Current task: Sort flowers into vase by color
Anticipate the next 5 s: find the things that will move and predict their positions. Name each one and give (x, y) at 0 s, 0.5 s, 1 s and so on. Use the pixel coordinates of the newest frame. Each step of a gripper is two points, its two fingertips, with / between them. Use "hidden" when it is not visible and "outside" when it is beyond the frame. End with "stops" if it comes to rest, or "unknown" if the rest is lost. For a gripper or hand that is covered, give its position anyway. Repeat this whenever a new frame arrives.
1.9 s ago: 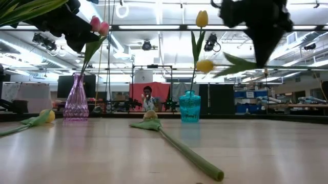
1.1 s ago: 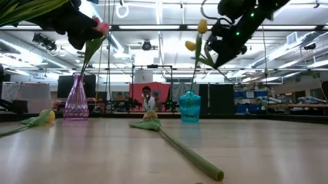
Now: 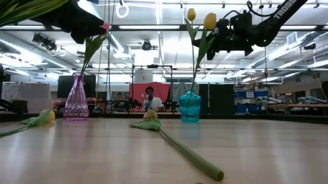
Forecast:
yellow tulip: (193, 37) (186, 34) (184, 37) (186, 53) (181, 62) (181, 62) (182, 62) (182, 62) hidden hidden hidden
yellow tulip: (202, 50) (202, 50) (194, 49) (194, 49) (192, 49) (190, 49) stops
pink tulip: (169, 139) (169, 139) (169, 139) (169, 139) (169, 139) (169, 139) (169, 139) (169, 139) (176, 137) (182, 136) (183, 129)
robot's left gripper: (106, 31)/(103, 23) (106, 32)/(103, 25) (105, 35)/(102, 28) (105, 35)/(102, 28) (105, 36)/(102, 29) (105, 39)/(103, 33) (101, 37)/(97, 29) (95, 35)/(90, 26) (93, 39)/(88, 30) stops
robot's right gripper: (192, 42)/(192, 42) (186, 38)/(186, 38) (185, 45)/(184, 45) (188, 55)/(187, 57) (203, 79)/(204, 81) (213, 82)/(215, 86) (199, 84)/(204, 90) (166, 109)/(173, 111) (162, 129)/(170, 130) (169, 131)/(175, 130) (181, 136)/(182, 136)

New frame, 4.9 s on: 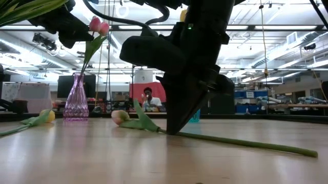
pink tulip: (187, 134) (166, 106) (155, 96) (159, 113) (161, 124) (161, 105) (137, 43) (125, 12) (122, 6) (121, 7) (115, 6)
robot's left gripper: (93, 39)/(89, 30) (94, 34)/(88, 25) (95, 32)/(90, 22) (94, 34)/(88, 24) (93, 36)/(88, 26) (94, 35)/(88, 25) (96, 29)/(90, 20) (107, 14)/(101, 3) (125, 14)/(121, 4) (127, 8)/(125, 1) (124, 3)/(124, 3)
robot's right gripper: (180, 138)/(181, 138) (182, 87)/(183, 87) (160, 60)/(160, 60) (150, 106)/(159, 107) (158, 130)/(165, 129) (159, 116)/(160, 116) (136, 44)/(136, 44) outside outside outside outside

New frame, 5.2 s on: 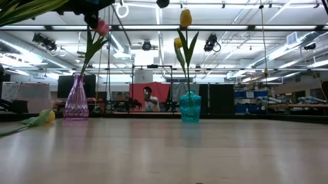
pink tulip: (112, 4) (96, 5) (80, 6) (75, 13) (74, 12) (72, 9) (76, 19) (81, 35) (86, 53) stops
robot's left gripper: outside (89, 4)/(89, 3) (82, 13)/(82, 13) (84, 36)/(84, 36) (79, 28)/(79, 28) (79, 30)/(79, 30) (81, 42)/(81, 42) (82, 56)/(83, 55) (78, 53)/(81, 49) (73, 33)/(69, 23) (79, 19)/(73, 9)
robot's right gripper: outside outside (146, 31)/(150, 35) (156, 56)/(158, 60) (159, 70)/(161, 73) (157, 75)/(159, 78) (157, 74)/(158, 77) (157, 73)/(158, 77) (157, 73)/(158, 76) (145, 61)/(146, 64) (117, 60)/(119, 63)

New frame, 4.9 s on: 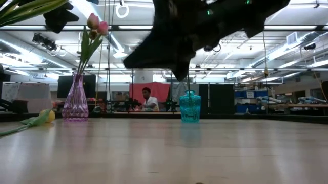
yellow tulip: (30, 123) (30, 123) (30, 123) (30, 123) (30, 123) hidden (60, 121) (52, 121) (63, 113) (75, 108) (92, 110)
red vase with blue flowers: (23, 11) hidden hidden hidden (23, 11) (23, 11) (22, 14) (22, 21) stops
robot's left gripper: (79, 20)/(73, 10) (83, 21)/(80, 12) (85, 21)/(83, 12) (85, 22)/(83, 14) (85, 23)/(84, 16) (85, 23)/(84, 16) (85, 23)/(84, 16) (82, 17)/(81, 9) (79, 9)/(77, 0) (78, 11)/(76, 3) (77, 11)/(75, 2)
robot's right gripper: (126, 61)/(128, 64) (22, 70)/(31, 73) outside outside/(8, 107) outside/(7, 114) (12, 136)/(44, 128) (63, 104)/(84, 101) (80, 130)/(97, 126) (91, 132)/(92, 131) (127, 85)/(127, 85) (149, 37)/(150, 37)

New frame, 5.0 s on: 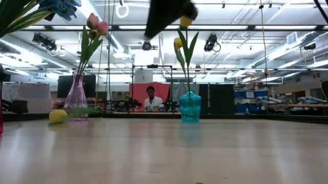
yellow tulip: (92, 110) (96, 115) (99, 121) (100, 122) (100, 122) (101, 122) hidden hidden hidden hidden (165, 4)
robot's left gripper: (77, 11)/(75, 2) (77, 10)/(74, 1) (77, 10)/(74, 0) outside outside outside outside (87, 1)/outside outside outside outside
robot's right gripper: (149, 37)/(150, 37) (154, 10)/(157, 12) (117, 86)/(123, 88) (109, 86)/(117, 90) (96, 122)/(106, 121) (108, 131)/(109, 131) (128, 80)/(128, 80) (139, 3)/(140, 3) outside outside outside

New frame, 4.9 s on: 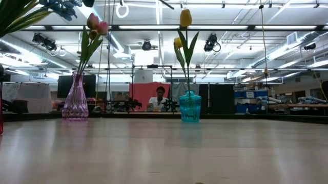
yellow tulip: (166, 4) (161, 6) (162, 6) (162, 5) (163, 3) (164, 2) hidden hidden hidden (142, 8) (144, 11)

